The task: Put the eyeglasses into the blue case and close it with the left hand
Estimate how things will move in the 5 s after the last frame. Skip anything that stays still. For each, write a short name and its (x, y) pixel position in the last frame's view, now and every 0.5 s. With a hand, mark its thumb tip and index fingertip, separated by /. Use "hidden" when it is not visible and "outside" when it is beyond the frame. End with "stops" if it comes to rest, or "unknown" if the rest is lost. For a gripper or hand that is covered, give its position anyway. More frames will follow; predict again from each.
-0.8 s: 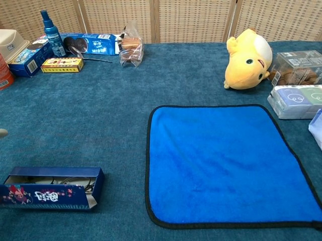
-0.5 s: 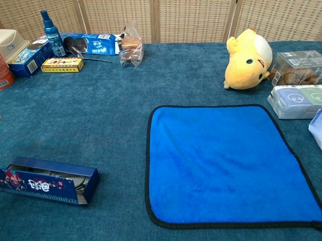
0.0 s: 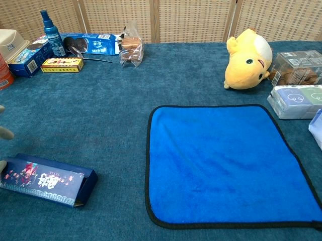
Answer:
blue glasses case: (46, 180) (47, 179) (47, 179) (47, 179) (48, 179) (48, 178) (44, 153) (60, 130) (69, 129) stops
left robot hand: (5, 163)/(12, 136) (16, 150)/(23, 122) (3, 143)/(10, 104) (0, 168)/(17, 123) (14, 183)/(47, 139) (25, 185)/(59, 151) (27, 162)/(54, 136) (46, 138)/(65, 113) (38, 143)/(64, 102) (0, 128)/(13, 85) outside

